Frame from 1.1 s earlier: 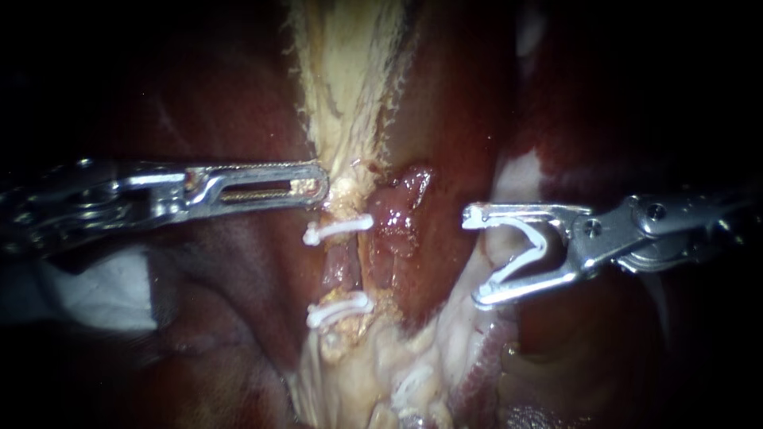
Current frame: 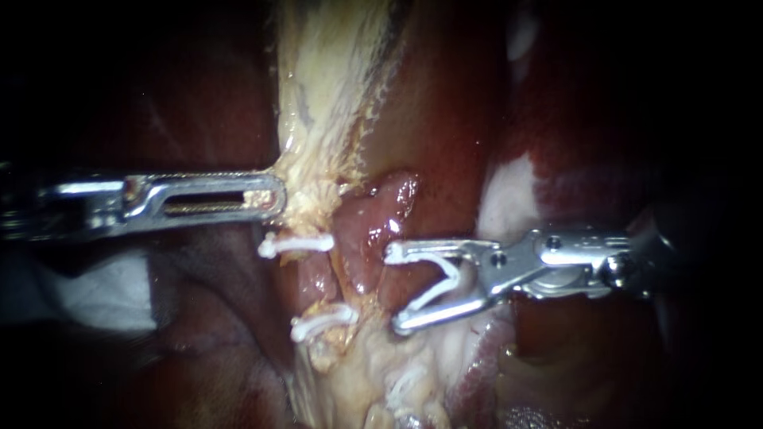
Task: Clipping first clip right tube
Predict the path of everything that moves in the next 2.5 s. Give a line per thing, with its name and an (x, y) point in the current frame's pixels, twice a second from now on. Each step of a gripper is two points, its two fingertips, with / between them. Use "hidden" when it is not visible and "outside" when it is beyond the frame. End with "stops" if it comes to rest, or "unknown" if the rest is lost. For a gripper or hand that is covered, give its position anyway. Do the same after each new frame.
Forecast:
white surgical clip: (426, 284) (387, 265) (371, 279) (350, 298) (342, 315) (339, 329)
right gripper: (386, 253)/(395, 328) (351, 241)/(358, 307) (342, 255)/(342, 322) (312, 279)/(326, 341) (303, 301)/(318, 352) (300, 319)/(314, 360)

